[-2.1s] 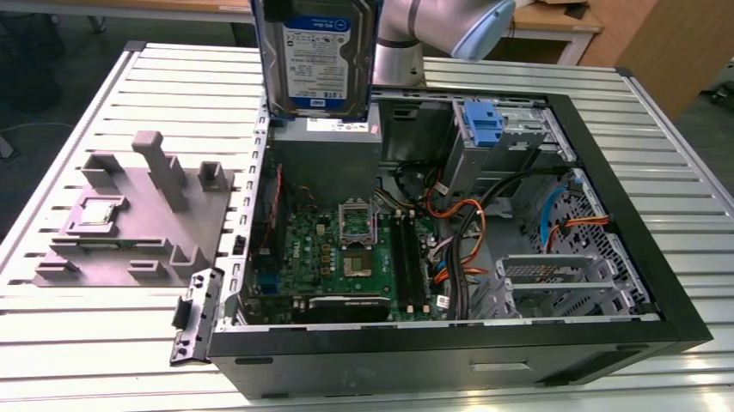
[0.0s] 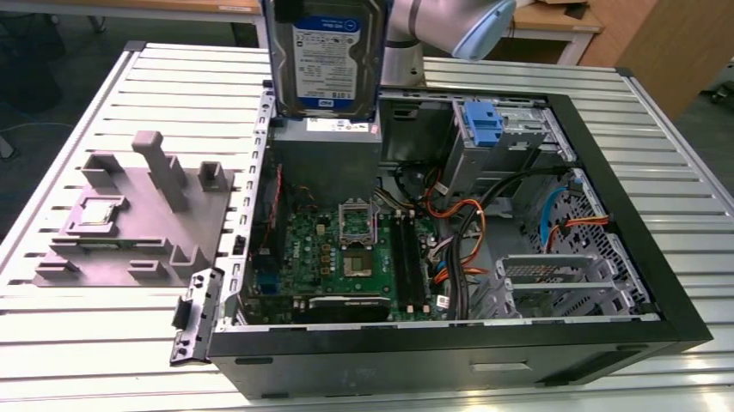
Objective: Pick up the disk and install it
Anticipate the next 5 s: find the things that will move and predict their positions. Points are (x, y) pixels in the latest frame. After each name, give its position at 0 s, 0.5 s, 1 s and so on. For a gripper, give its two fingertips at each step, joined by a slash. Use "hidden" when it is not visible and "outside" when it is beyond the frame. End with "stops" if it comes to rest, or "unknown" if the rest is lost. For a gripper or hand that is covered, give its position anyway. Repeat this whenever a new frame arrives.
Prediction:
hard disk in blue caddy: (327, 50) (328, 51) (328, 52) (329, 53) (329, 54) (329, 55) (329, 56) (329, 56) (336, 57) (342, 58) (347, 59)
gripper: (290, 4)/(287, 19) (291, 4)/(288, 19) (292, 4)/(289, 19) (292, 5)/(289, 20) (291, 8)/(288, 23) (291, 8)/(288, 24) (291, 8)/(288, 24) (291, 8)/(288, 24) (299, 9)/(296, 24) (304, 11)/(302, 26) (311, 13)/(309, 29)

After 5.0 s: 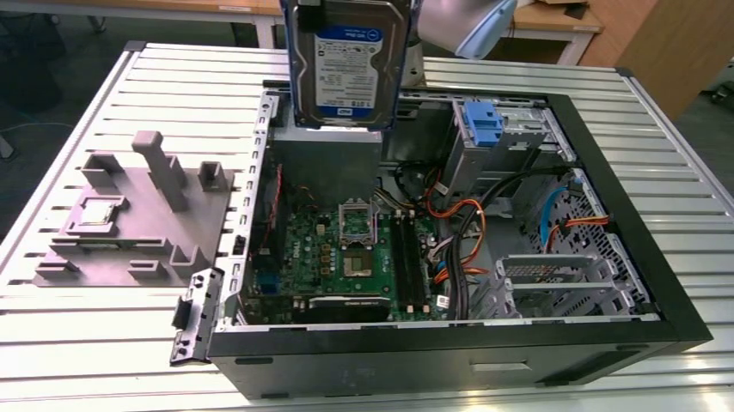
hard disk in blue caddy: (347, 59) (356, 61) (362, 63) (364, 66) (366, 70) (369, 72) (373, 74) (376, 76) (381, 76) (386, 77) (390, 77)
gripper: (311, 13)/(309, 29) (322, 15)/(321, 30) (328, 16)/(326, 32) (329, 18)/(328, 34) (330, 23)/(329, 39) (331, 27)/(330, 43) (333, 30)/(332, 47) (340, 31)/(339, 48) (345, 32)/(345, 49) (350, 33)/(350, 50) (355, 34)/(355, 51)

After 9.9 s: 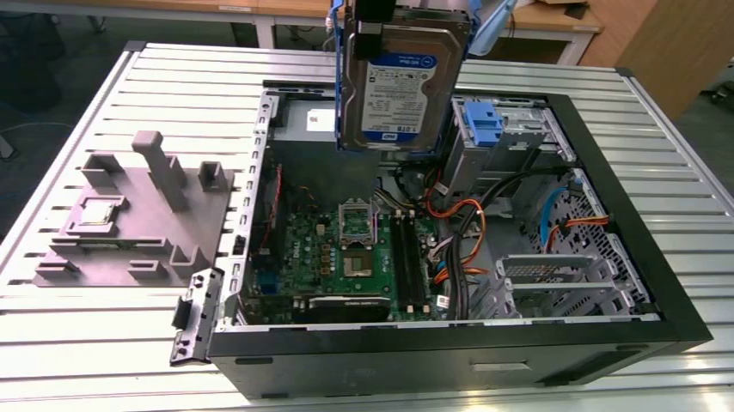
hard disk in blue caddy: (399, 84) (399, 84) (399, 85) (399, 86) (399, 87) (400, 89) (400, 90) (401, 94) (402, 97) (404, 99) (407, 104)
gripper: (363, 39)/(363, 56) (363, 40)/(363, 57) (363, 40)/(364, 57) (363, 41)/(364, 58) (363, 42)/(364, 58) (363, 42)/(364, 59) (363, 44)/(364, 61) (363, 48)/(364, 65) (364, 52)/(364, 69) (366, 54)/(367, 72) (368, 58)/(369, 77)

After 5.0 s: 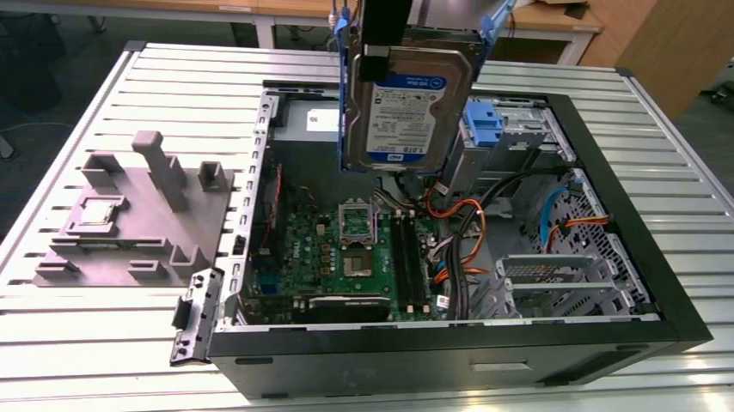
hard disk in blue caddy: (407, 104) (414, 107) (429, 108) (447, 110) (450, 114) (453, 120) (453, 121) (453, 121) (453, 122) (455, 129) (459, 134)
gripper: (368, 58)/(369, 77) (372, 62)/(373, 81) (390, 63)/(392, 82) (408, 65)/(411, 84) (412, 69)/(415, 89) (413, 76)/(417, 97) (413, 77)/(417, 97) (413, 77)/(417, 97) (414, 77)/(417, 98) (415, 84)/(419, 105) (417, 90)/(420, 112)

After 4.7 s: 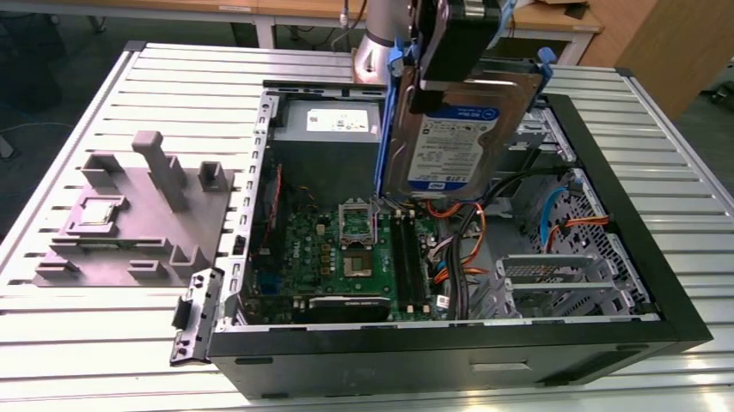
hard disk in blue caddy: (456, 132) (460, 136) (467, 139) (481, 140) (484, 145) (490, 149) (501, 151) (511, 154) (522, 157) (531, 160) (537, 166)
gripper: (416, 86)/(419, 108) (417, 92)/(421, 115) (427, 94)/(431, 116) (441, 95)/(446, 117) (444, 98)/(450, 120) (448, 106)/(454, 130) (457, 112)/(464, 136) (472, 114)/(480, 138) (485, 115)/(493, 140) (492, 117)/(500, 141) (496, 122)/(505, 147)

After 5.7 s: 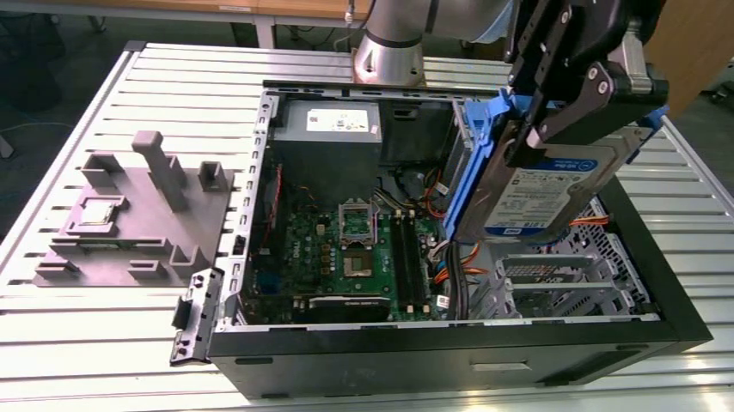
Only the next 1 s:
hard disk in blue caddy: (546, 175) (556, 178) (564, 180)
gripper: (506, 133)/(515, 159) (516, 138)/(526, 164) (527, 140)/(538, 167)

